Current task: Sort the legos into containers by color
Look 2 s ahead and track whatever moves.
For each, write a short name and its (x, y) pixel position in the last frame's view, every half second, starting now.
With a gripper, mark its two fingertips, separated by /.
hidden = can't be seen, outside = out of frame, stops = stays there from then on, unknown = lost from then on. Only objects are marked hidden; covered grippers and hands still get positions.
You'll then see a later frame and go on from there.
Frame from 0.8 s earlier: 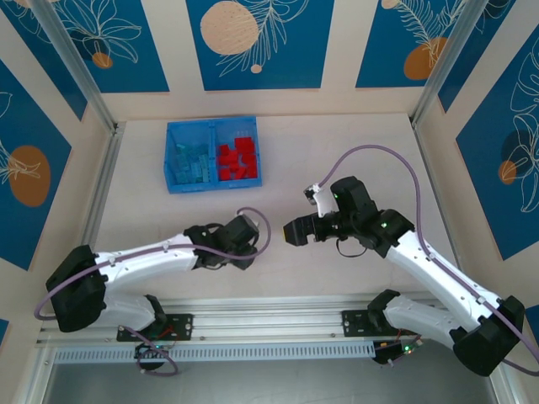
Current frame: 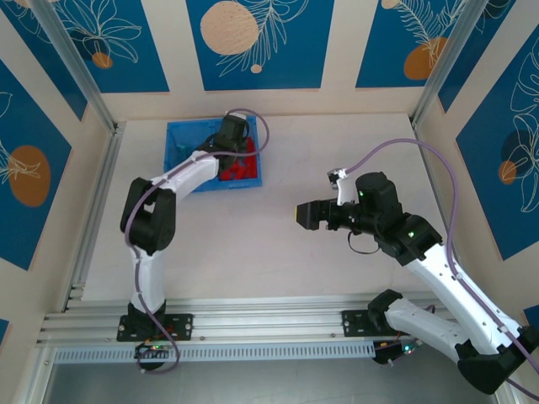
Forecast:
robot's left gripper: (227, 140)/(238, 142) (221, 128)/(238, 130) (186, 151)/(209, 151) (151, 204)/(184, 203) (148, 202)/(179, 200)
robot's right gripper: (296, 209)/(319, 205) (297, 205)/(320, 200) (312, 201)/(342, 199) (354, 197)/(383, 203) (346, 189)/(373, 192)

